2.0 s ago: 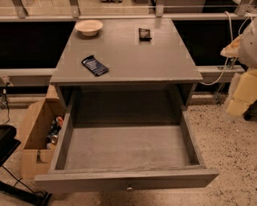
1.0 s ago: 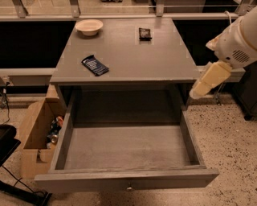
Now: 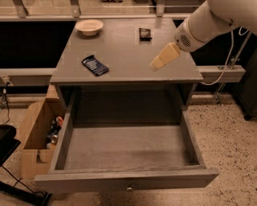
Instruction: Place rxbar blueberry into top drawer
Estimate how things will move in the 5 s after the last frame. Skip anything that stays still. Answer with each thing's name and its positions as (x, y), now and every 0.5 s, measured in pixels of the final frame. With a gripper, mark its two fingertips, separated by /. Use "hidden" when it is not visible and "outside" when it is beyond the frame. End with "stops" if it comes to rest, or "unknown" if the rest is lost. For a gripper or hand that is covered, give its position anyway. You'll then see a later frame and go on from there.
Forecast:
robot gripper with yellow fingers: (152, 68)/(174, 39) (146, 65)/(166, 38) (129, 57)/(146, 35) (112, 56)/(127, 35) (94, 61)/(108, 41) (86, 67)/(100, 47) (78, 74)/(93, 53) (83, 72)/(95, 56) (87, 69)/(96, 59) (91, 67)/(98, 61) (93, 66)/(100, 60)

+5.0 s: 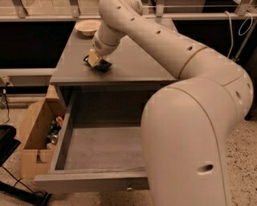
dark blue RXBAR snack bar: (98, 64) (107, 50) (108, 55) (104, 68) (114, 109) (136, 133) (142, 138) (142, 140) (141, 143) (141, 145) (141, 145)
robot gripper with yellow fingers: (93, 66)/(100, 60) (101, 53)/(109, 45) (101, 57)/(109, 49) (97, 71)/(104, 63) (108, 111)/(115, 103) (130, 134)/(137, 126) (136, 140)/(143, 132) (135, 141)/(144, 131) (133, 144)/(146, 128) (131, 146)/(148, 126) (131, 146)/(150, 123)

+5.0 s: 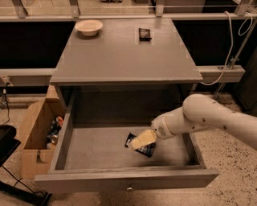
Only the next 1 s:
robot gripper with yellow fingers: (131, 146)/(150, 123) (148, 123)/(162, 92) (165, 99)/(174, 61)

